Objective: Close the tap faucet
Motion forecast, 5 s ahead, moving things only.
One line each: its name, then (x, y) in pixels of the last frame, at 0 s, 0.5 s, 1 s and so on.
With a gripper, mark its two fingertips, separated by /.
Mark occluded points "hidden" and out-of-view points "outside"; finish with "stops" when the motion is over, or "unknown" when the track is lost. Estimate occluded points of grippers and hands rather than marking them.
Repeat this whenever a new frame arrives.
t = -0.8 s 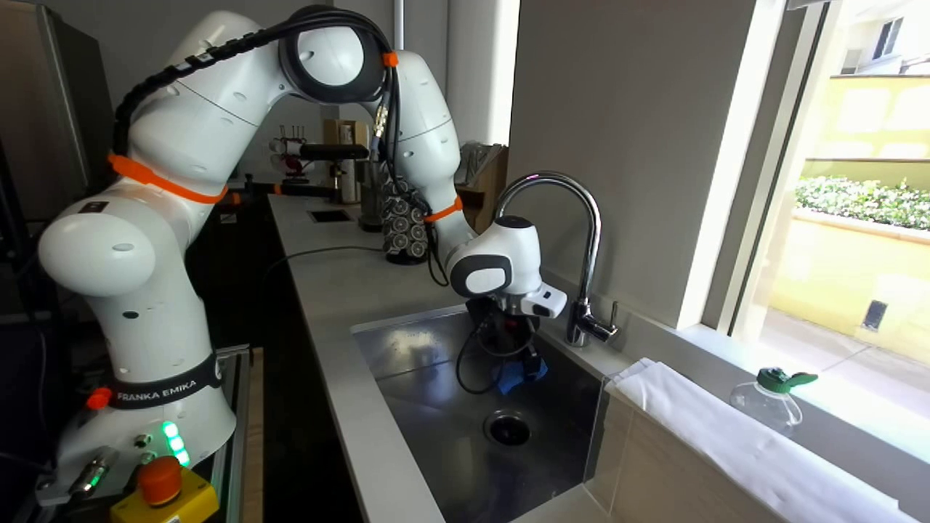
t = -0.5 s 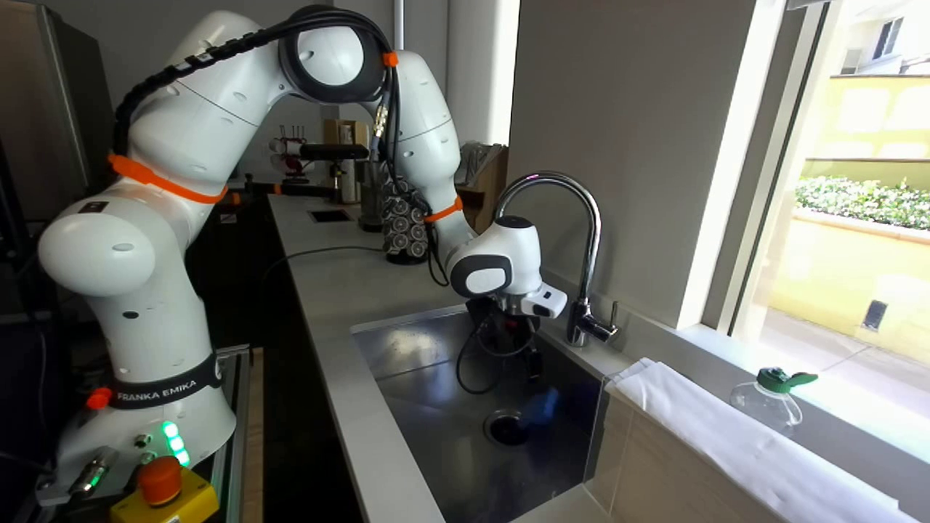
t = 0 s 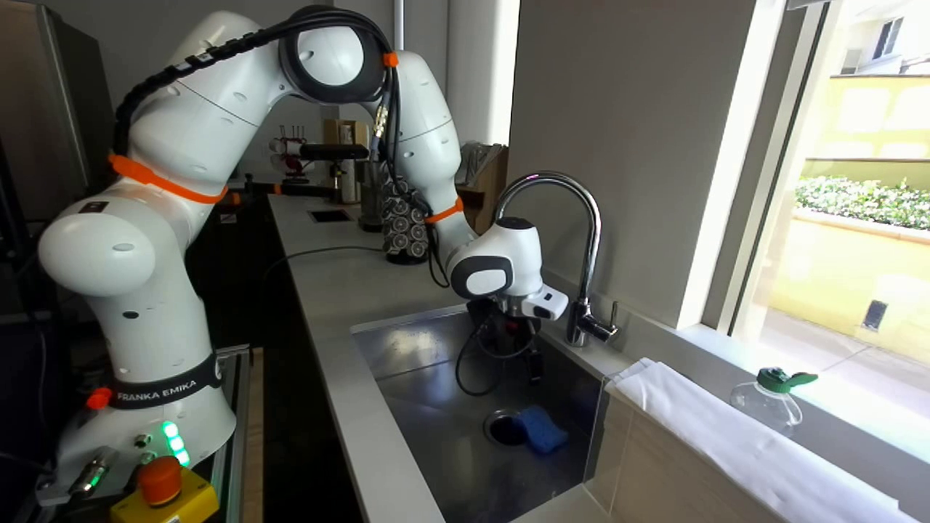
blue sponge: (539, 429) (539, 429) (539, 429) (539, 429) (539, 429) (542, 429) (543, 425) (537, 411) (532, 398) (532, 404) (532, 410)
gripper: (533, 383)/(519, 358) (525, 399)/(518, 372) (528, 411)/(529, 383) (534, 427)/(540, 401) (540, 435)/(548, 409) (543, 440)/(552, 416) (548, 433)/(553, 422) (547, 409)/(547, 409) (541, 390)/(541, 390) (537, 392)/(538, 379) (534, 401)/(531, 376)

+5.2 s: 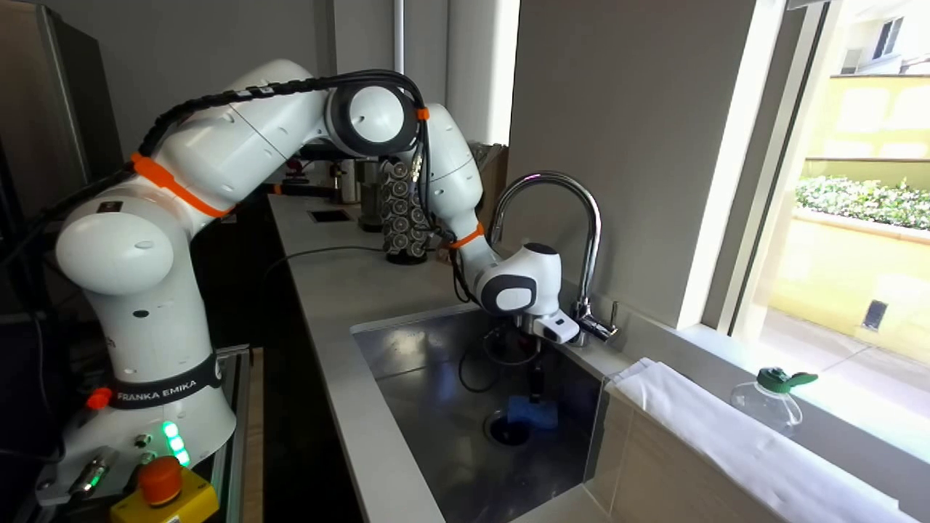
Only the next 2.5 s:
gripper: (534, 401)/(529, 376) (536, 406)/(528, 380) (534, 408)/(523, 381) (528, 405)/(513, 378) (522, 399)/(506, 372) (515, 392)/(496, 365)

